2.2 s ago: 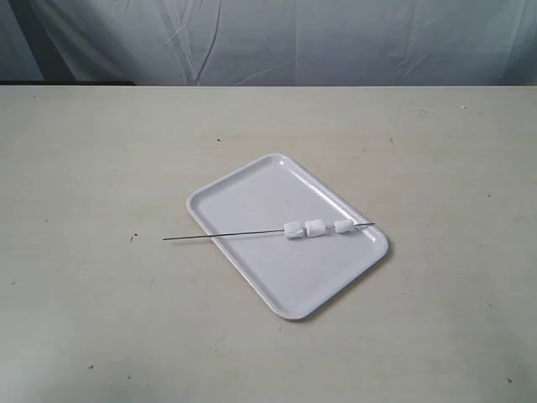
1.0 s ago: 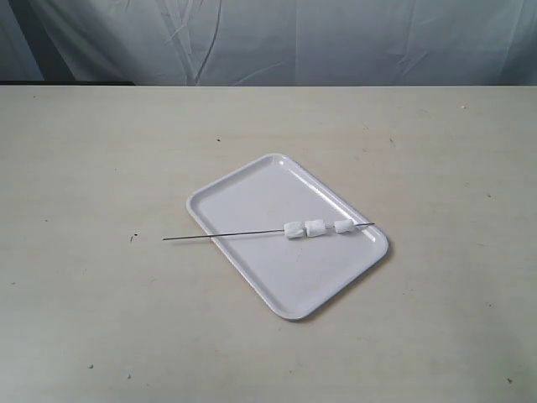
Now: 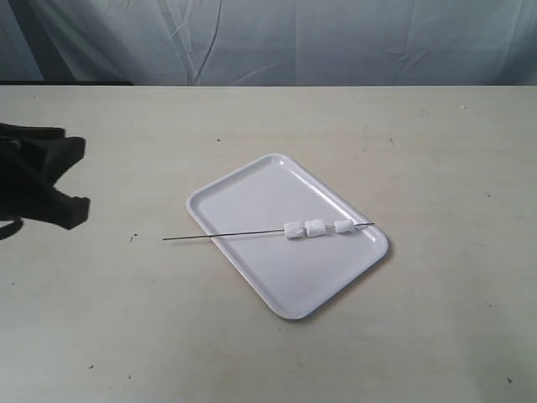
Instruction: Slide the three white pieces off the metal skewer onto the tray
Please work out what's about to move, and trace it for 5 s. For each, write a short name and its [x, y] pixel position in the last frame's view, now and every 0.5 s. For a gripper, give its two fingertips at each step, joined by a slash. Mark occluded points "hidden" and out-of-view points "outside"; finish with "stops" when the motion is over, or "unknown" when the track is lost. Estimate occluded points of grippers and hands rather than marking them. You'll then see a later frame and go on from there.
metal skewer: [268, 232] [268, 232] [268, 232] [268, 232] [268, 232] [268, 232] [250, 223] [231, 201] [209, 203] [199, 240] [201, 248]
white piece: [344, 226] [344, 226] [344, 226] [344, 226] [344, 226] [344, 226] [321, 201] [293, 139] [251, 102] [229, 136] [231, 149]
white piece: [315, 228] [315, 228] [315, 228] [315, 228] [315, 228] [315, 228] [297, 208] [274, 156] [240, 128] [222, 162] [224, 173]
white piece: [294, 230] [294, 230] [294, 230] [294, 230] [294, 230] [294, 230] [278, 214] [259, 171] [229, 152] [214, 188] [216, 197]
robot's left gripper: [61, 138]/[81, 147] [86, 180]/[100, 189] [154, 199]/[164, 209] [202, 184]/[212, 205] [243, 208]/[247, 231] [239, 223]/[243, 244] [234, 230]/[234, 231] [232, 159]/[233, 160] [215, 216]/[216, 215] [200, 260]/[201, 260] [207, 249]/[208, 248]
robot's right gripper: outside outside [481, 233]/[482, 233] [463, 247]/[464, 247] [463, 242]/[463, 242] [463, 242]/[463, 242] [463, 241]/[463, 241] [450, 186]/[451, 186] [327, 143]/[327, 143] [349, 241]/[349, 241] [272, 190]/[276, 194]

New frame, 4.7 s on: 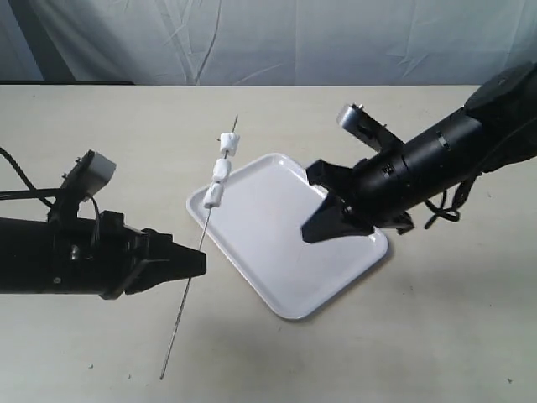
metal skewer: [200, 248] [202, 248] [211, 250] [213, 241] [214, 235] [214, 234] [213, 235] [211, 236] [210, 233] [209, 226] [209, 223]
white piece: [229, 144] [232, 152] [248, 149] [248, 141] [249, 136] [250, 136] [250, 158] [251, 194] [251, 213] stops
white piece: [222, 170] [225, 175] [238, 175] [239, 166] [240, 161] [241, 161] [239, 163] [237, 165] [234, 164] [229, 160] [228, 157]
white piece: [214, 196] [217, 197] [229, 198] [230, 190] [231, 184] [231, 184] [230, 185] [228, 187] [225, 185] [223, 179] [223, 176]
robot's left gripper: [207, 265]/[208, 264] [212, 260]/[212, 260] [219, 265]/[220, 264] [221, 253]/[222, 252] [221, 252]/[222, 252] [222, 250]/[222, 249] [221, 244]/[221, 243] [217, 250]/[217, 249] [218, 247]/[218, 246] [215, 240]/[216, 239] [218, 236]/[219, 235]
robot's right gripper: [301, 234]/[302, 234] [265, 165]/[278, 186] [264, 165]/[274, 180] [260, 143]/[271, 159] [250, 135]/[263, 150] [246, 141]/[253, 147] [251, 134]/[258, 139] [267, 168]/[285, 175] [223, 154]/[239, 166] [222, 156]/[239, 167] [226, 157]/[238, 165]

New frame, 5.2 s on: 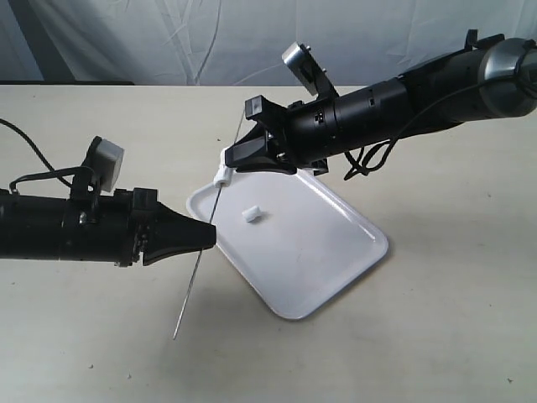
metal skewer: [210, 223] [210, 218] [210, 226] [209, 233] [208, 222] [206, 216] [205, 210] [205, 210] [206, 210] [209, 212] [211, 228]
white piece: [228, 156] [232, 151] [252, 118] [260, 162] [239, 240] stops
white piece: [223, 175] [224, 174] [225, 178] [226, 187] [223, 177] [222, 168] [221, 159] [221, 159] [224, 154] [236, 140] hidden
robot's left gripper: [218, 236]/[219, 235] [217, 233]/[218, 232] [220, 231]/[220, 230] [215, 248]/[215, 247] [215, 226]/[216, 225] [212, 216]/[213, 216] [214, 212]/[215, 211] [215, 211]/[216, 211] [216, 209]/[217, 208] [220, 213]/[221, 212] [221, 231]/[221, 230]
robot's right gripper: [227, 158]/[236, 164] [233, 150]/[242, 155] [252, 109]/[261, 113] [272, 164]/[295, 170] [214, 153]/[236, 164] [212, 153]/[234, 164] [213, 153]/[233, 164] [213, 153]/[233, 163] [222, 152]/[232, 157] [239, 135]/[250, 140] [261, 123]/[272, 126]

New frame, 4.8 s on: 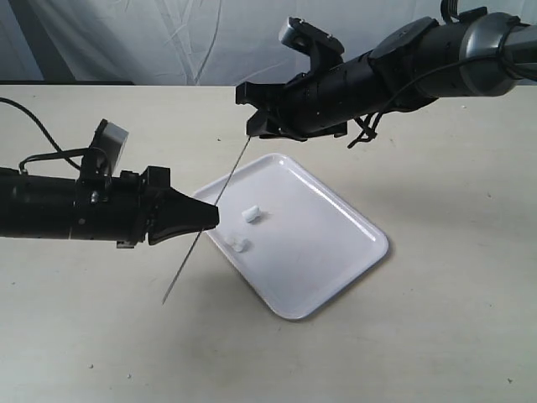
metal skewer: [210, 215] [212, 247] [199, 288] [159, 257] [119, 226] [168, 222] [249, 220] [276, 253] [295, 259] stops
white piece: hidden hidden [269, 198] [272, 190] [275, 182] [276, 177] stops
robot's left gripper: [220, 217]/[221, 216] [220, 256]/[221, 255] [207, 297]/[208, 296] [174, 250]/[175, 250] [60, 142]/[62, 142] [175, 234]/[176, 233] [253, 233]/[254, 233] [262, 248]/[272, 245] [231, 192]/[232, 192] [47, 125]/[47, 125] outside
robot's right gripper: [253, 127]/[264, 130] [267, 119]/[278, 121] [260, 165]/[288, 166] [272, 102]/[307, 96] [378, 64]/[413, 51] [440, 88]/[478, 79] [437, 98]/[475, 88] [441, 100]/[479, 90] [459, 133]/[497, 124] outside outside

